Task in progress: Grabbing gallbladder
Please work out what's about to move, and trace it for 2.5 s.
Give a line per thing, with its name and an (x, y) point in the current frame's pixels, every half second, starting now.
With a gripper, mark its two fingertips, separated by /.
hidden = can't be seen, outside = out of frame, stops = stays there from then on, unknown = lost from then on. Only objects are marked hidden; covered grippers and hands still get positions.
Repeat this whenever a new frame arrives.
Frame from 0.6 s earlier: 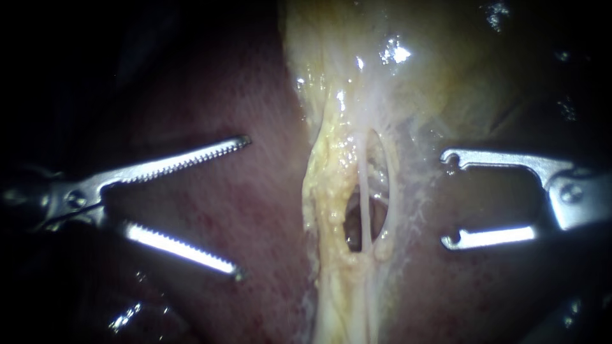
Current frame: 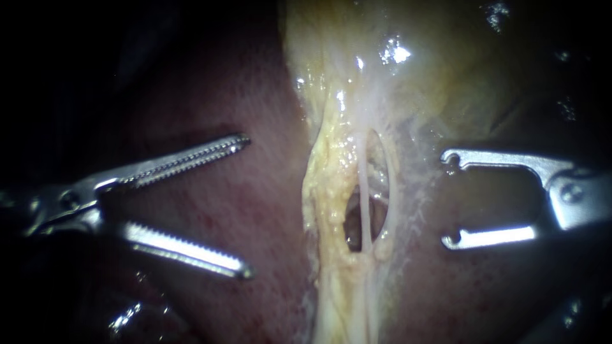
left gripper: (249, 140)/(251, 274) (285, 144)/(291, 262) (320, 135)/(331, 231) (335, 142)/(343, 202) (341, 154)/(339, 167) (338, 155)/(336, 168)

